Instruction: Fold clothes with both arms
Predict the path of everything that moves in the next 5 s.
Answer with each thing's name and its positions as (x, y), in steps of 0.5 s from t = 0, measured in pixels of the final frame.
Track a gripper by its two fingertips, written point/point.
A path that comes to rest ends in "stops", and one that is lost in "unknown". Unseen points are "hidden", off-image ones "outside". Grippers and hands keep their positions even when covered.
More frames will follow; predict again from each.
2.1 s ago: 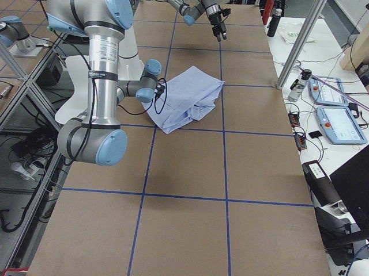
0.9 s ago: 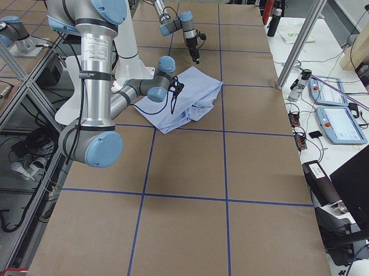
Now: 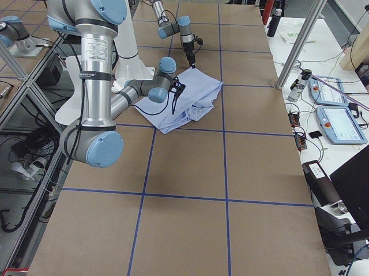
light blue shirt: (180, 98) (184, 96) (187, 94) (194, 91) (202, 88) (208, 85) stops
robot's left gripper: (191, 66)/(194, 69) (192, 68)/(193, 69) (199, 65)/(199, 65) (223, 61)/(223, 61) (242, 64)/(242, 64) (238, 57)/(241, 59) (231, 48)/(235, 49) (225, 39)/(228, 40) stops
robot's right gripper: (169, 90)/(161, 101) (169, 91)/(161, 102) (169, 91)/(161, 102) (170, 90)/(162, 101) (177, 84)/(170, 96) (179, 83)/(173, 94) (175, 80)/(169, 92) (171, 79)/(170, 89) (168, 86)/(170, 94) (168, 91)/(169, 94) (171, 90)/(171, 91)

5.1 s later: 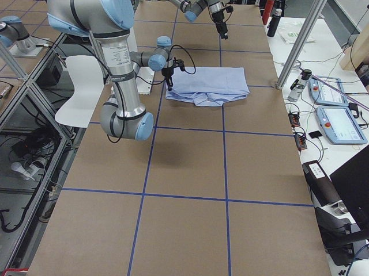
robot's right gripper: (170, 91)/(170, 91) (163, 95)/(163, 95) (165, 92)/(167, 97) (168, 92)/(170, 100) (170, 93)/(173, 100) (175, 94)/(178, 101) (181, 97)/(185, 105) (183, 101)/(187, 108) (186, 93)/(190, 100) (191, 90)/(195, 97) (191, 97)/(195, 104)

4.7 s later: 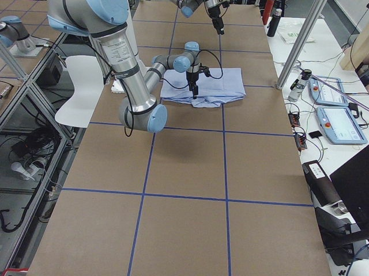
robot's right gripper: (191, 92)/(195, 99) (190, 100)/(195, 107) (188, 102)/(192, 110) (184, 89)/(182, 98) (181, 84)/(172, 93) (175, 88)/(165, 96) (173, 91)/(164, 98) (173, 92)/(164, 99) (170, 95)/(166, 98) (168, 96)/(168, 96) (168, 92)/(168, 93)

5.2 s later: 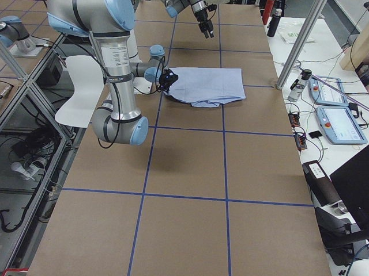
light blue shirt: (205, 86) (205, 86) (205, 86) (205, 86) (205, 86) (205, 86) (205, 85) (211, 85) (217, 85) (221, 85) (225, 86)
robot's left gripper: (208, 38)/(213, 38) (187, 53)/(192, 54) (173, 61)/(177, 63) (166, 67)/(169, 70) (165, 70)/(167, 72) (166, 71)/(166, 71) (174, 59)/(174, 59) (194, 49)/(194, 49) (212, 49)/(212, 49) (221, 52)/(221, 52) (229, 57)/(229, 57)
robot's right gripper: (168, 92)/(168, 92) (168, 94)/(168, 94) (168, 94)/(168, 94) (168, 94)/(168, 94) (168, 94)/(167, 94) (168, 94)/(168, 94) (169, 89)/(169, 89) (189, 84)/(188, 84) (210, 78)/(210, 79) (221, 79)/(221, 79) (230, 82)/(230, 83)

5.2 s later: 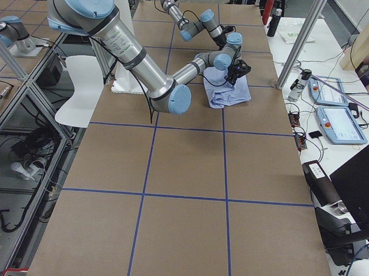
robot's left gripper: (232, 59)/(232, 59) (238, 63)/(239, 63) (244, 59)/(247, 59) (242, 53)/(248, 52) (230, 43)/(233, 43) (223, 28)/(222, 31) (222, 6)/(218, 11) outside outside stops
robot's right gripper: (234, 84)/(233, 85) (240, 88)/(240, 88) (251, 84)/(244, 89) (251, 80)/(241, 88) (245, 87)/(237, 97) (247, 110)/(243, 123) (238, 145)/(239, 161) (225, 170)/(230, 190) (209, 176)/(213, 197) stops

